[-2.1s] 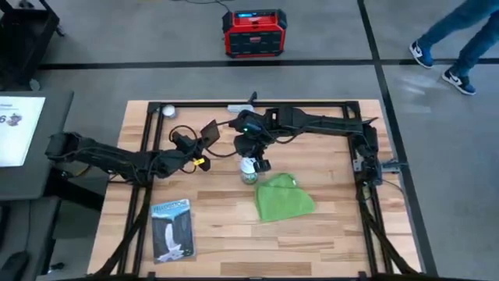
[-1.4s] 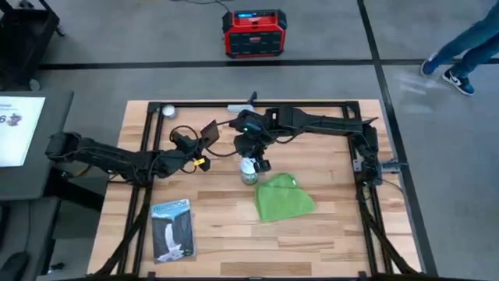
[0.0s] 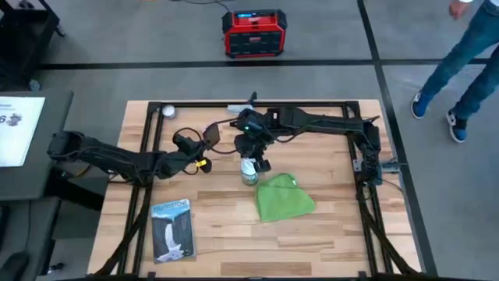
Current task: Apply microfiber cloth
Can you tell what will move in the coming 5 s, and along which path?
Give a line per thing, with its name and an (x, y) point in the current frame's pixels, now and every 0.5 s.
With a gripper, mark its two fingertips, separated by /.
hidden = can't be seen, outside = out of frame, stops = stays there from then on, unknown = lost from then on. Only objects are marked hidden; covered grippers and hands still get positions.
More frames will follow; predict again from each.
smartphone with pink case: (211, 137) (211, 138) (212, 139) (211, 140) (208, 143) (207, 150) (207, 156) stops
green microfiber cloth: (283, 198) (283, 198) (283, 198) (283, 198) (283, 198) (283, 198) (283, 198) (283, 198) (283, 198) (280, 200) (272, 203)
left gripper: (207, 138)/(210, 142) (207, 139)/(210, 143) (208, 140)/(211, 144) (208, 142)/(211, 146) (205, 145)/(208, 148) (203, 150)/(206, 154) (202, 157)/(205, 161) stops
right gripper: (246, 158)/(249, 160) (246, 152)/(248, 154) (245, 146)/(247, 148) (269, 137)/(270, 139) (298, 138)/(298, 140) (311, 149)/(312, 150) (300, 166)/(300, 168) (297, 171)/(298, 173) (278, 186)/(280, 193) (279, 191)/(281, 205) (274, 195)/(275, 212)

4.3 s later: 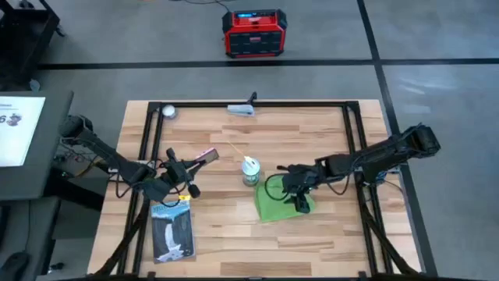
green microfiber cloth: (283, 198) (275, 202) (266, 203) (263, 196) (260, 188) (247, 189) (221, 178) (211, 176) (212, 170) stops
right gripper: (281, 190)/(284, 203) (276, 194)/(278, 209) (269, 198)/(269, 207) (267, 189)/(268, 194) (266, 179)/(267, 181) (251, 179)/(252, 182) (221, 166)/(222, 169) (211, 163)/(211, 165) (212, 155)/(213, 157) stops

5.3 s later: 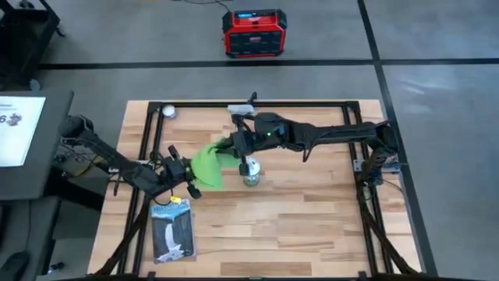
smartphone with pink case: hidden (211, 155) (210, 155) (209, 154) (209, 152) hidden (203, 165) stops
green microfiber cloth: (212, 163) (218, 169) (216, 171) (214, 174) (215, 167) (235, 158) (273, 159) (293, 171) (296, 187) (291, 192) (291, 192)
left gripper: (203, 156)/(207, 159) (204, 156)/(208, 159) (204, 156)/(208, 159) (203, 155)/(207, 159) (202, 156)/(206, 160) (200, 161)/(203, 165) (198, 166)/(201, 170) stops
right gripper: (214, 149)/(215, 151) (220, 157)/(221, 159) (218, 159)/(219, 162) (215, 160)/(215, 163) (215, 151)/(215, 154) (237, 143)/(238, 145) (280, 146)/(281, 149) (298, 162)/(299, 164) (302, 178)/(302, 180) (298, 178)/(299, 185) (296, 165)/(297, 178)

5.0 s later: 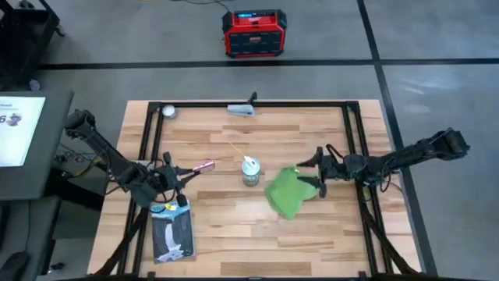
smartphone with pink case: (203, 169) (204, 169) (205, 174) (206, 179) (206, 184) (206, 186) (210, 195) stops
left gripper: (198, 169)/(200, 173) (199, 170)/(201, 174) (199, 175)/(202, 179) (200, 180)/(203, 184) (202, 185)/(203, 189) (201, 185)/(203, 190) (203, 184)/(207, 192) (204, 181)/(209, 189) (199, 176)/(200, 180) (200, 172)/(200, 174) (201, 164)/(201, 165)
right gripper: (296, 165)/(297, 178) (299, 158)/(300, 162) (301, 158)/(301, 159) (302, 158)/(302, 159) (302, 161)/(302, 163) (302, 162)/(302, 164) (302, 165)/(302, 166) (305, 163)/(305, 164) (315, 156)/(315, 158) (311, 154)/(311, 156) (309, 153)/(309, 155)

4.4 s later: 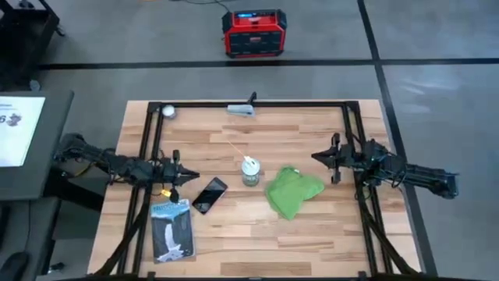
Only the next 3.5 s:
left gripper: (200, 174)/(200, 176) (200, 165)/(200, 167) (201, 157)/(201, 158) (196, 159)/(196, 161) (197, 160)/(197, 161) (197, 159)/(197, 161) (198, 161)/(198, 162) (201, 168)/(201, 170)

